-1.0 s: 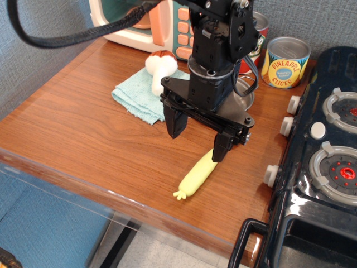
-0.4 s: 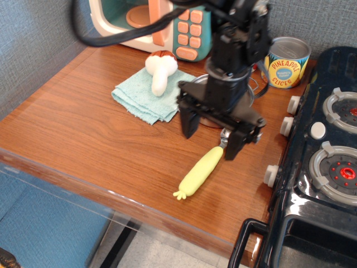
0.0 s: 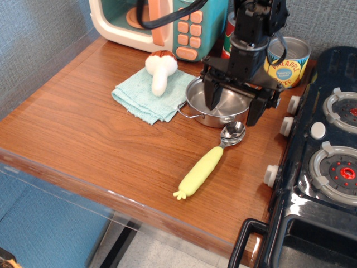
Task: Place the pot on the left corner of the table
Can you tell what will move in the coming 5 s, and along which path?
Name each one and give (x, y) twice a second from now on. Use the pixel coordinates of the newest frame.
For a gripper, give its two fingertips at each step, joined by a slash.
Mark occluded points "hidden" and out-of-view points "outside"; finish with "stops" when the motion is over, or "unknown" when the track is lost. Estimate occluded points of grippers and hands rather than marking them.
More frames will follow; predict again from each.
small steel pot: (219, 100) (219, 100) (219, 100) (212, 95) (180, 67) (103, 83) (59, 102) (47, 110) (35, 118) (38, 120) (38, 120)
black robot gripper: (211, 109)/(250, 125) (223, 107)/(256, 120) (231, 115)/(247, 126) (232, 106)/(242, 111) (206, 75)/(214, 79) (130, 92)/(138, 96) (83, 113)/(91, 118) (69, 121)/(78, 126) (56, 128)/(65, 133) (54, 118)/(77, 127) (48, 105)/(81, 119)

